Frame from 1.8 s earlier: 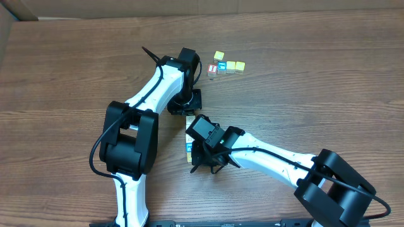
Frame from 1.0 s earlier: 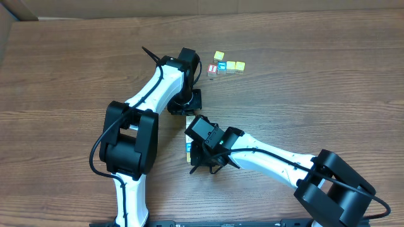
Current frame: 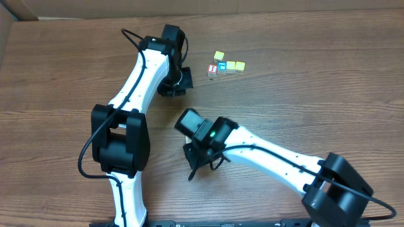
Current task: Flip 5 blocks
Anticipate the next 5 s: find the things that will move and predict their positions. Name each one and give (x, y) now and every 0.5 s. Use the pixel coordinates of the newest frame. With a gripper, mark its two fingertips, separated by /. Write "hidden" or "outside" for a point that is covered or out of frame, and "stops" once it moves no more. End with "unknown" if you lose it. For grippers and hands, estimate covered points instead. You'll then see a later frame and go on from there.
robot's left gripper: (183, 94)/(183, 94) (196, 99)/(196, 99) (192, 107)/(193, 107) (191, 109)/(191, 109) (191, 113)/(191, 113) (192, 114)/(192, 114) (193, 114)/(193, 114) (193, 112)/(193, 112) (195, 109)/(195, 109) (195, 109)/(195, 109) (185, 110)/(196, 109)
robot's right gripper: (197, 159)/(197, 159) (191, 177)/(191, 177) (197, 175)/(197, 175) (195, 174)/(195, 174) (193, 173)/(193, 173) (194, 171)/(194, 171) (192, 168)/(192, 168) (192, 164)/(192, 164) (191, 161)/(191, 161) (191, 161)/(191, 161) (191, 167)/(193, 160)

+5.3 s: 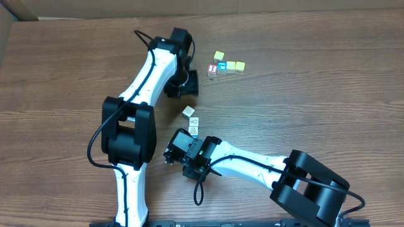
robot's left gripper: (182, 97)/(196, 95) (186, 93)/(186, 93) (182, 97)/(182, 97) (185, 103)/(185, 103) (190, 103)/(190, 103) (184, 105)/(184, 105) (186, 105)/(186, 105) (190, 106)/(190, 106) (182, 98)/(182, 98) (187, 107)/(187, 107) (186, 105)/(186, 105)
robot's right gripper: (193, 170)/(195, 163) (186, 143)/(189, 140) (237, 109)/(241, 109) (244, 108)/(248, 108) stops

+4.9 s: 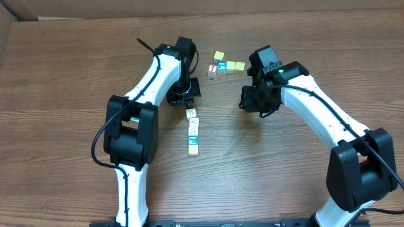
robot's left gripper: (189, 105)/(189, 105) (179, 110)/(179, 110) (185, 117)/(185, 117) (185, 115)/(185, 115) (185, 114)/(185, 114) (187, 99)/(187, 99) (191, 99)/(191, 99) (196, 106)/(196, 106) stops
robot's right gripper: (245, 108)/(250, 108) (245, 108)/(250, 108) (245, 108)/(250, 108) (245, 108)/(250, 108) (245, 108)/(250, 108) (226, 134)/(226, 134) (199, 161)/(199, 160) (198, 164)/(198, 164) stops

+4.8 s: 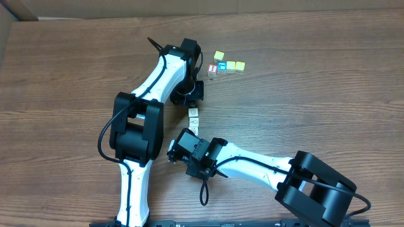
robot's left gripper: (193, 106)/(193, 106) (193, 108)/(194, 108) (194, 108)/(194, 108) (194, 108)/(194, 108) (194, 108)/(194, 108) (195, 108)/(195, 108) (194, 107)/(195, 107) (190, 105)/(201, 105) (184, 105)/(204, 104) (170, 74)/(193, 68) (147, 71)/(147, 71)
robot's right gripper: (196, 164)/(196, 164) (195, 163)/(195, 163) (194, 163)/(194, 163) (193, 161)/(193, 161) (194, 159)/(194, 159) (192, 158)/(192, 158) (193, 159)/(193, 158) (192, 162)/(194, 155) (192, 162)/(195, 155) (187, 159)/(191, 151) (221, 98)/(222, 98)

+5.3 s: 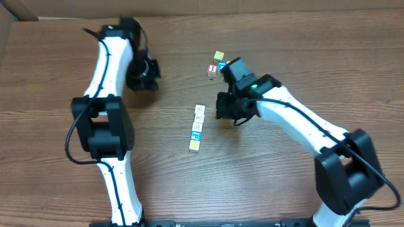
robot's left gripper: (156, 88)/(156, 88) (184, 105)/(184, 105) (188, 106)/(188, 106) (188, 111)/(188, 111) (191, 114)/(191, 114) (191, 115)/(191, 115) (187, 123)/(187, 123) (184, 131)/(184, 131) (185, 134)/(185, 134) (183, 136)/(183, 136) (182, 138)/(182, 138)
robot's right gripper: (222, 113)/(222, 113) (217, 121)/(217, 121) (211, 114)/(211, 114) (210, 118)/(210, 118) (207, 121)/(207, 121) (206, 120)/(206, 120) (213, 131)/(213, 131) (217, 138)/(217, 138) (212, 144)/(212, 144) (206, 147)/(206, 147) (203, 144)/(203, 144)

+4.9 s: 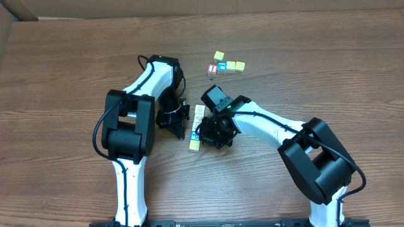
robot's left gripper: (182, 138)/(182, 138) (182, 138)/(182, 138) (182, 138)/(182, 138) (187, 89)/(187, 89) (200, 90)/(200, 90) (197, 94)/(197, 94) (190, 92)/(190, 92) (197, 90)/(197, 90) (197, 95)/(197, 95) (200, 97)/(200, 97) (202, 97)/(202, 97)
robot's right gripper: (204, 145)/(204, 145) (203, 145)/(203, 145) (206, 147)/(206, 147) (215, 141)/(215, 141) (193, 160)/(193, 160) (193, 169)/(193, 169) (206, 174)/(206, 174) (192, 174)/(192, 174) (193, 173)/(193, 173) (192, 173)/(192, 173) (188, 167)/(188, 167)

